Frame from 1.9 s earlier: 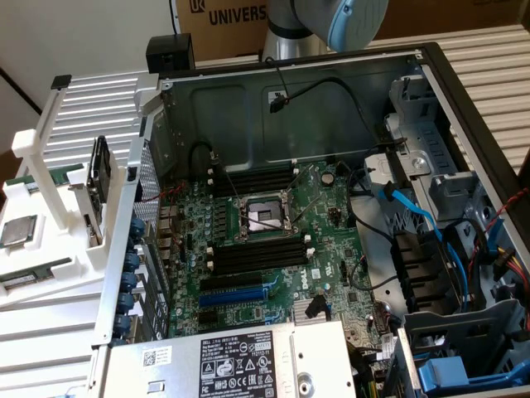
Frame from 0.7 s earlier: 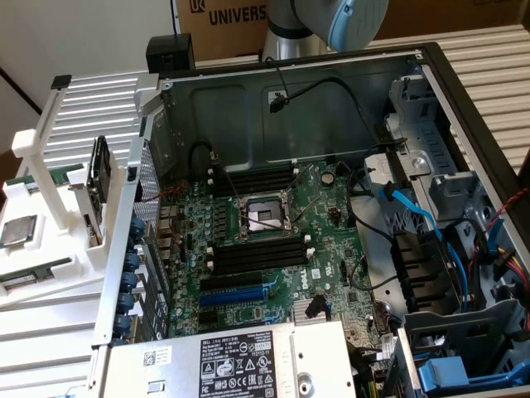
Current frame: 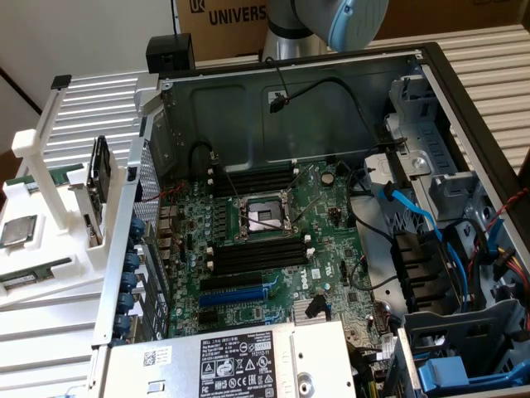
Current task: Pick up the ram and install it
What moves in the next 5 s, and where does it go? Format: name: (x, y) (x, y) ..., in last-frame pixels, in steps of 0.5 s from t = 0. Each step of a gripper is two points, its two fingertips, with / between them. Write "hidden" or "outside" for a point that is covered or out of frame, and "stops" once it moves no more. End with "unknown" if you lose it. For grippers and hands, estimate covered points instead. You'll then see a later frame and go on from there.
black robot gripper: outside outside outside outside outside outside (2, 199)/(0, 205) (2, 205)/(0, 211) (2, 211)/(0, 217) (2, 217)/(0, 224) (3, 223)/(0, 230)

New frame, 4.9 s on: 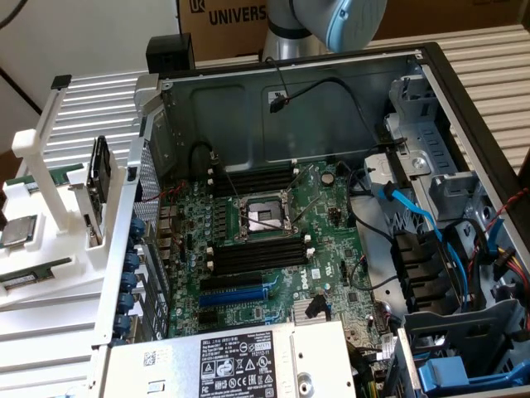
black robot gripper: (2, 222)/(0, 229) (5, 227)/(2, 234) (8, 233)/(5, 240) (9, 236)/(5, 243) (9, 238)/(5, 246) (10, 239)/(6, 247) (7, 238)/(3, 246) (5, 241)/(1, 249) (4, 249)/(1, 257) (11, 252)/(8, 260) (16, 251)/(13, 260)

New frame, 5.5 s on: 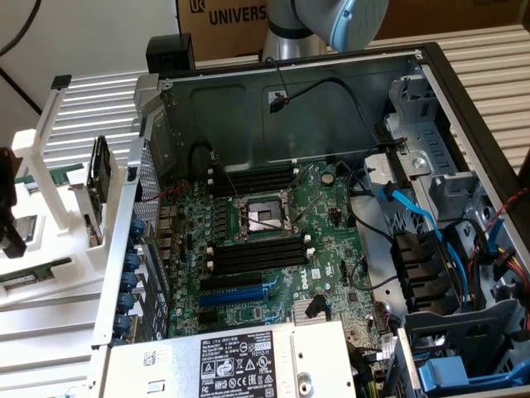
black robot gripper: (19, 248)/(16, 257) (21, 242)/(18, 251) (19, 239)/(16, 248) (17, 237)/(14, 245) (17, 234)/(14, 242) (16, 234)/(13, 243) (14, 236)/(11, 245) (12, 238)/(9, 247) stops

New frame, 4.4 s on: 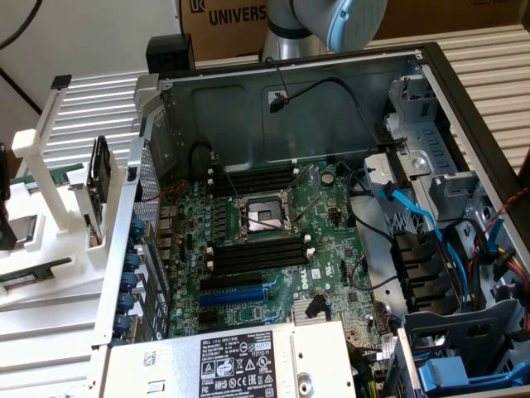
black robot gripper: (10, 240)/(6, 250) (12, 240)/(9, 249) (14, 242)/(11, 250) (15, 245)/(12, 253) stops

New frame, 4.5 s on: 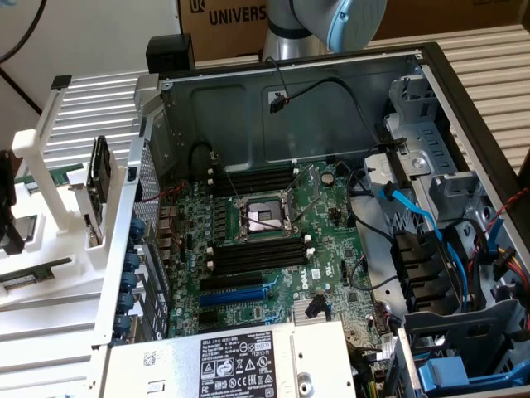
black robot gripper: (17, 245)/(14, 254) (16, 245)/(13, 254) (15, 245)/(11, 254) (13, 245)/(10, 254) (12, 246)/(9, 255) (10, 248)/(6, 257) (10, 251)/(7, 260) (12, 252)/(9, 261) (15, 253)/(13, 262) (18, 254)/(15, 263) (20, 255)/(18, 264)

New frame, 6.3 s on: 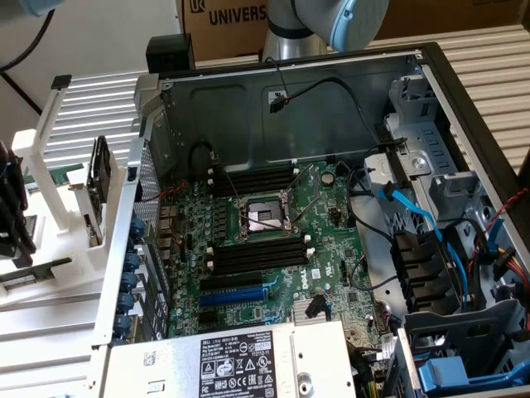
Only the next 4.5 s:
black robot gripper: (26, 259)/(24, 267) (29, 260)/(27, 268) (31, 262)/(29, 270) (32, 264)/(30, 271) (32, 265)/(30, 272) (33, 265)/(31, 273) (34, 267)/(32, 274) (35, 269)/(33, 277) (37, 271)/(35, 278) (38, 272)/(36, 280)

